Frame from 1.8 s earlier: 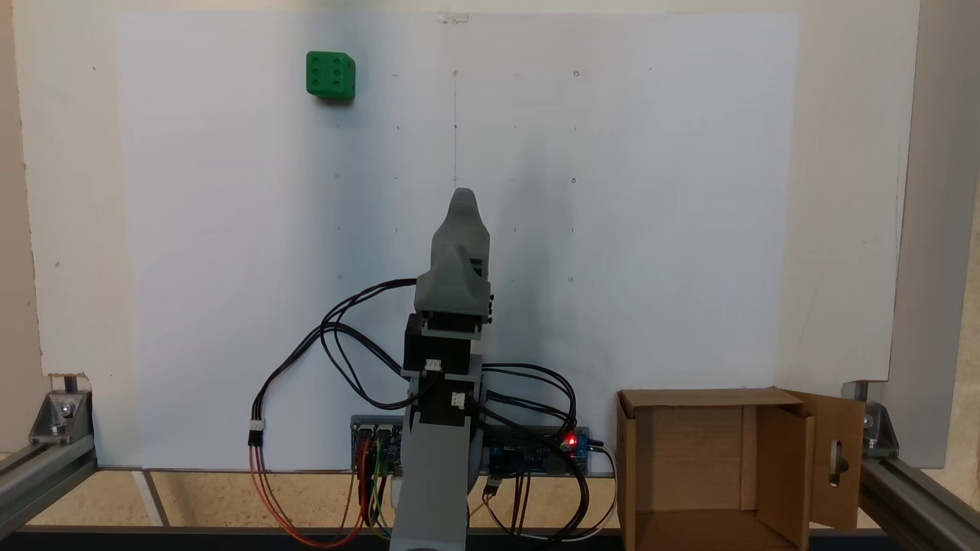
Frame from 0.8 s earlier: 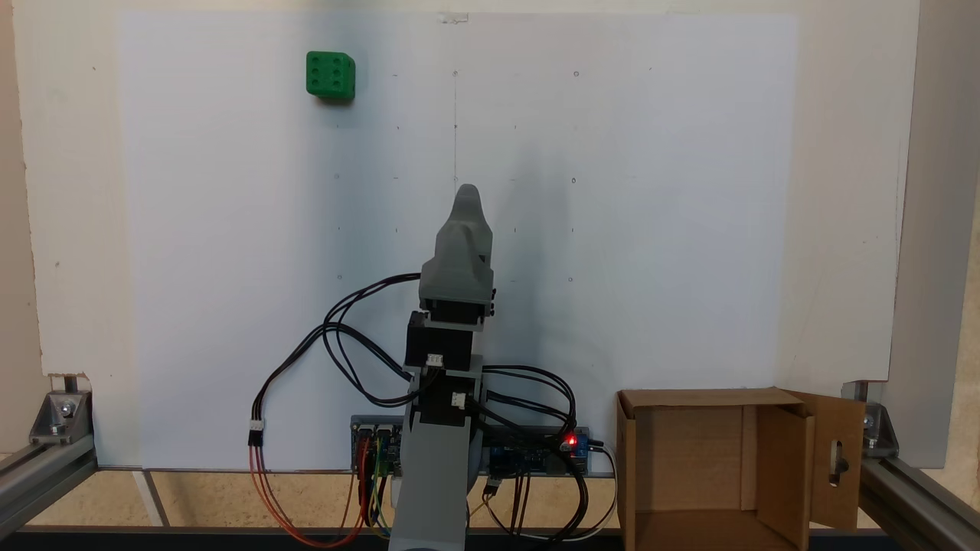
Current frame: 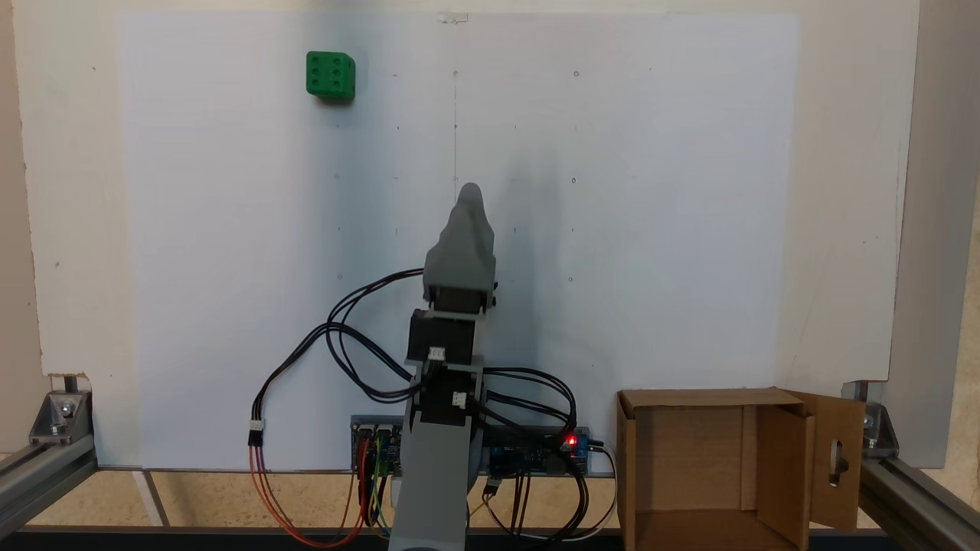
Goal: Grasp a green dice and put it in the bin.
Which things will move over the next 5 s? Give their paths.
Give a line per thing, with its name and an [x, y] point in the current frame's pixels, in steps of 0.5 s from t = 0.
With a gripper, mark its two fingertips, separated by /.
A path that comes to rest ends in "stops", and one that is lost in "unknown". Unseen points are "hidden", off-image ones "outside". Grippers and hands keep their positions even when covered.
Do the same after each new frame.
gripper: [447, 257]/[460, 216] [445, 134]/[455, 139] [392, 112]/[406, 159] [318, 8]/[335, 86] outside/[250, 39] outside/[268, 34] outside/[275, 33] outside/[281, 25] outside/[289, 26] outside/[304, 36] outside/[306, 35]

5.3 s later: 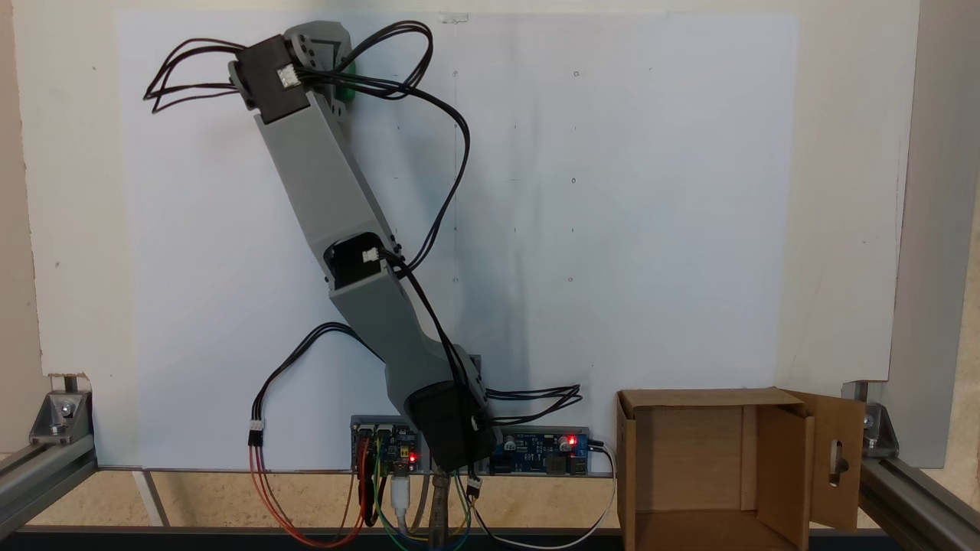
green dice: [332, 78] [334, 83] hidden hidden [710, 403] [721, 437] [725, 453] [718, 442] [712, 432] stops
gripper: outside/[305, 29] outside/[310, 23] outside/[278, 22] [626, 85]/[601, 113] [839, 420]/[801, 421] [814, 487]/[782, 487] [852, 511]/[784, 507] [856, 219]/[775, 237] [388, 1]/[393, 54] [437, 129]/[433, 133] [475, 181]/[469, 170]

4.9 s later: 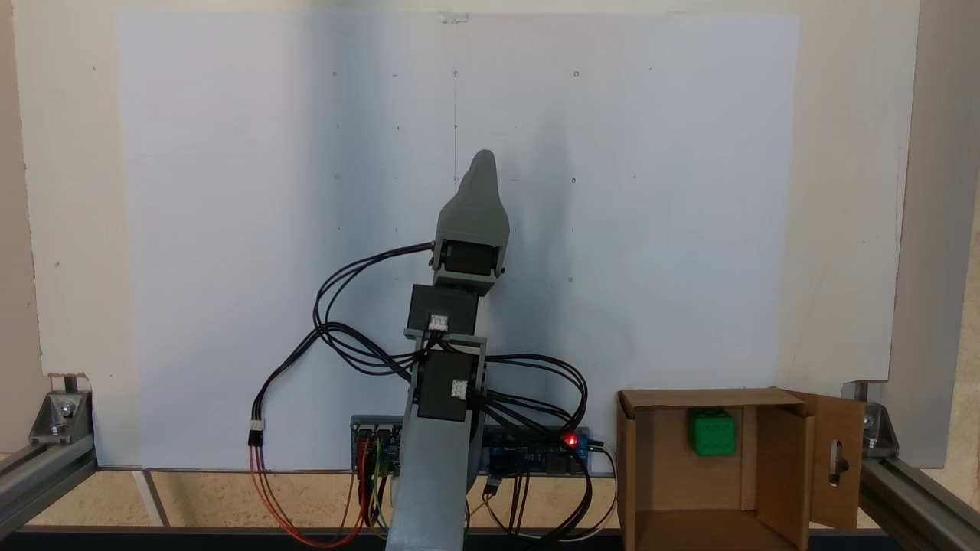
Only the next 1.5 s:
gripper: [477, 168]/[470, 163] [459, 262]/[456, 209] [458, 291]/[456, 238] [456, 302]/[454, 245]

